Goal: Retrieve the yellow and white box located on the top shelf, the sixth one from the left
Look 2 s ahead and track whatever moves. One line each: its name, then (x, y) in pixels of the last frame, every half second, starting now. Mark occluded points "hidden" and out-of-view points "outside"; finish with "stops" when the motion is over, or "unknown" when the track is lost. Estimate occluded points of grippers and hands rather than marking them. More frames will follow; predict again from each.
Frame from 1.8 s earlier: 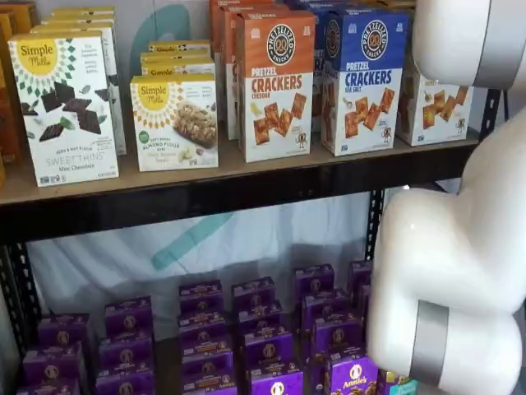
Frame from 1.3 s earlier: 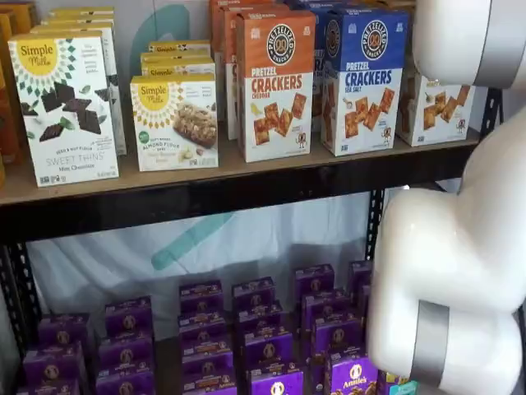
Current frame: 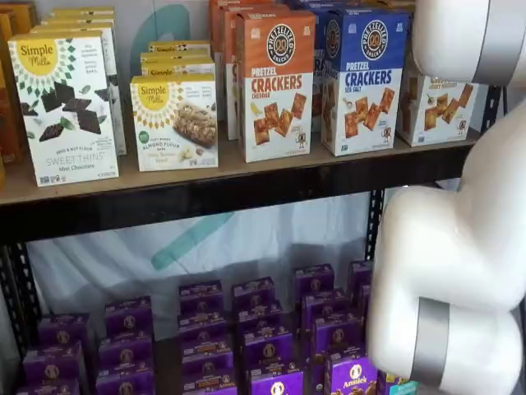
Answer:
yellow and white pretzel crackers box: (444, 77) (444, 77) (444, 77) (448, 79) (457, 84)

